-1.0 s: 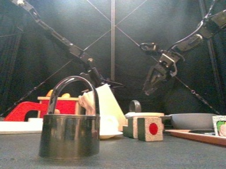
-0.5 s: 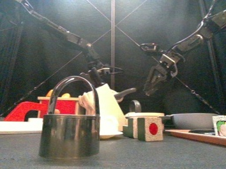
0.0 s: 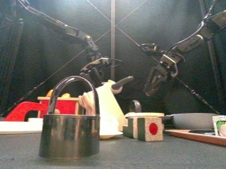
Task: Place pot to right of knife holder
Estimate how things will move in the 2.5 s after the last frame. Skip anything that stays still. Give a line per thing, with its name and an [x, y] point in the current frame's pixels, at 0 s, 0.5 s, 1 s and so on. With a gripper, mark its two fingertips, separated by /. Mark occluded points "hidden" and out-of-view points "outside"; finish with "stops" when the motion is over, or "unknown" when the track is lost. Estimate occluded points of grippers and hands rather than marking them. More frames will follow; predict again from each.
cream pot with dark handle: [108, 88] [104, 56] [53, 30] [9, 52] [21, 72] [24, 107]
left gripper: [92, 87]/[95, 86] [84, 55]/[87, 53] [37, 28]/[42, 26] [6, 58]/[12, 56] [20, 78]/[25, 77] [26, 106]/[31, 105]

